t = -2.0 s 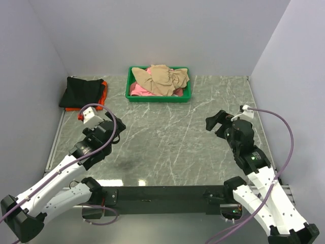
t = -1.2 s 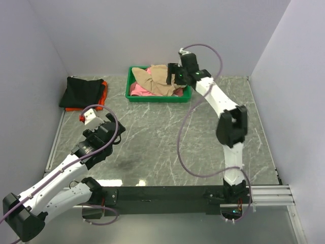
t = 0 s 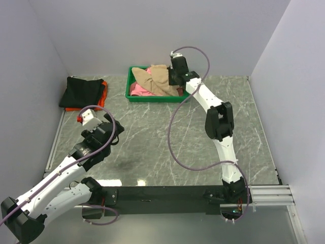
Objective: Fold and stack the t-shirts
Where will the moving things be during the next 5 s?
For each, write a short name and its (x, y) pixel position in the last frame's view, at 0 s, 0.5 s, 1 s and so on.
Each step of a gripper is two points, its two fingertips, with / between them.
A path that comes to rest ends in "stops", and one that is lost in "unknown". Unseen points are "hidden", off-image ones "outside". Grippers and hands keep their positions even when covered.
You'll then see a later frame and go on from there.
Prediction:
tan t-shirt: (160, 80) (160, 76) (169, 94) (184, 128) (189, 144) (189, 145) (189, 145) (189, 145) (190, 145) (193, 143) (193, 134)
robot's left gripper: (103, 133)/(118, 122) (100, 134)/(115, 122) (100, 137)/(113, 125) (112, 139)/(128, 130) (135, 166)/(150, 163) (143, 175)/(157, 174) (154, 181)/(163, 182) (160, 181)/(160, 181) (151, 174)/(151, 174) (145, 165)/(145, 165) (133, 133)/(133, 133)
robot's right gripper: (170, 81)/(170, 81) (161, 43)/(161, 43) (183, 31)/(183, 31) (225, 108)/(225, 108) (222, 128)/(234, 136) (199, 111)/(213, 116) (187, 106)/(201, 108) (187, 112)/(198, 113) (194, 111)/(194, 111) (201, 109)/(201, 109) (226, 85)/(226, 85)

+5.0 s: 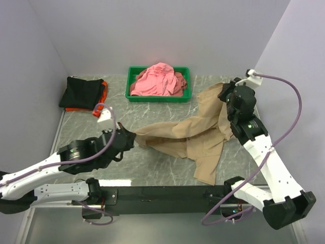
tan t-shirt: (197, 133) (149, 148) (143, 160) (144, 162) (144, 162) (145, 163) (150, 162) (160, 154) (171, 121) (203, 138) (175, 142)
robot's left gripper: (135, 134)/(135, 134) (102, 109)/(102, 109) (115, 131)/(115, 131) (113, 142)/(113, 142) (114, 141)/(114, 141) (115, 142)/(115, 142) (123, 137)/(123, 137) (119, 120)/(119, 120) (72, 94)/(72, 94) (44, 88)/(44, 88) (96, 80)/(96, 80)
robot's right gripper: (225, 84)/(225, 84) (277, 81)/(277, 81) (205, 89)/(205, 89) (153, 113)/(162, 112) (152, 128)/(152, 128) (170, 125)/(170, 125) (208, 147)/(208, 147) (220, 125)/(220, 125) (281, 83)/(281, 83) outside (251, 57)/(251, 57)

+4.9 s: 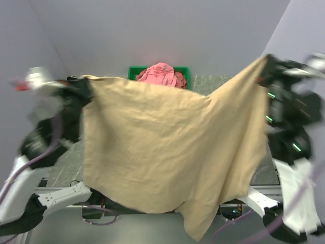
tan t-shirt: (176, 141) (166, 145) (163, 144) (163, 141) (162, 143) (162, 148) (162, 153) stops
robot's left gripper: (87, 77)/(87, 77) (108, 106)/(108, 106) (111, 100)/(111, 100) (108, 99)/(108, 99) (109, 103)/(109, 103) (106, 115)/(106, 115) (103, 123)/(103, 123) (96, 135)/(104, 127) (93, 127)/(105, 113) (106, 128)/(118, 117) (106, 130)/(119, 120)
robot's right gripper: (267, 52)/(267, 52) (211, 86)/(211, 86) (205, 84)/(205, 84) (203, 74)/(203, 74) (206, 90)/(206, 90) (211, 107)/(211, 107) (214, 127)/(214, 127) (210, 143)/(214, 145) (201, 123)/(214, 129) (187, 121)/(196, 123) (190, 125)/(191, 126)

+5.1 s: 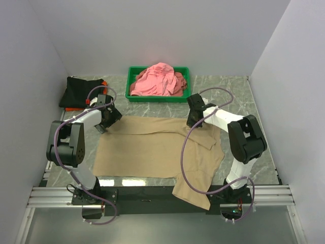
tan t-shirt: (162, 154) (162, 154) (161, 157) (160, 157) (160, 157) (164, 146) (166, 141) stops
robot's left gripper: (106, 130)/(119, 120) (106, 131)/(118, 120) (104, 133)/(116, 122) (102, 134)/(114, 123) (102, 134)/(115, 124) (105, 130)/(117, 119) (108, 124)/(120, 114) (98, 129)/(110, 116) (97, 167)/(106, 151) (102, 167)/(105, 161) (103, 165)/(103, 165)
robot's right gripper: (191, 126)/(191, 126) (187, 134)/(187, 134) (180, 154)/(181, 155) (176, 139)/(188, 144) (189, 129)/(202, 135) (193, 115)/(205, 121) (198, 108)/(210, 112) (203, 106)/(217, 111) (209, 131)/(224, 139) (211, 132)/(225, 140) (210, 135)/(225, 143)

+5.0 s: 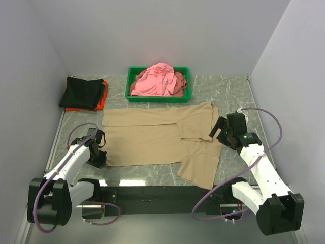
tan t-shirt: (166, 140) (166, 140) (166, 140) (166, 140) (165, 136) (164, 131) (164, 127) stops
robot's left gripper: (104, 165)/(104, 165) (102, 160)/(102, 160) (102, 160)/(102, 160) (102, 160)/(102, 160) (102, 155)/(102, 155) (102, 143)/(102, 143) (101, 135)/(101, 135) (96, 138)/(104, 122) (89, 132)/(97, 116) (88, 136)/(96, 119) (96, 129)/(106, 114)
robot's right gripper: (211, 134)/(225, 143) (190, 163)/(204, 165) (192, 185)/(204, 183) (200, 185)/(200, 185) (202, 160)/(202, 160) (202, 133)/(202, 133) (201, 118)/(201, 118) (195, 112)/(200, 112) (191, 118)/(205, 120) (185, 116)/(199, 117) (189, 118)/(203, 121)

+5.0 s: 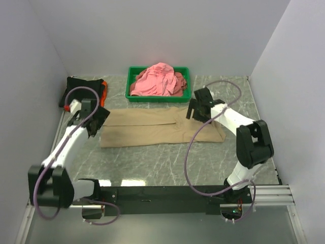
tan t-shirt: (164, 126) (165, 126) (172, 131) (173, 132) (174, 133) (174, 134) (174, 134) (174, 133) (178, 131) (181, 128) (183, 127)
robot's left gripper: (96, 129)/(106, 114) (112, 131)/(125, 121) (125, 151)/(138, 141) (125, 161)/(140, 150) (104, 159)/(116, 145) (111, 153)/(118, 145) (116, 149)/(117, 149) (112, 151)/(112, 151) (122, 131)/(122, 131) (148, 114)/(148, 114) (160, 108)/(160, 108)
robot's right gripper: (189, 118)/(203, 122) (196, 126)/(208, 131) (203, 117)/(215, 122) (211, 112)/(223, 116) (142, 143)/(155, 135) (126, 178)/(134, 167) (131, 181)/(135, 175) (132, 179)/(132, 179) (150, 156)/(150, 156) (173, 145)/(173, 145) (187, 141)/(187, 141)

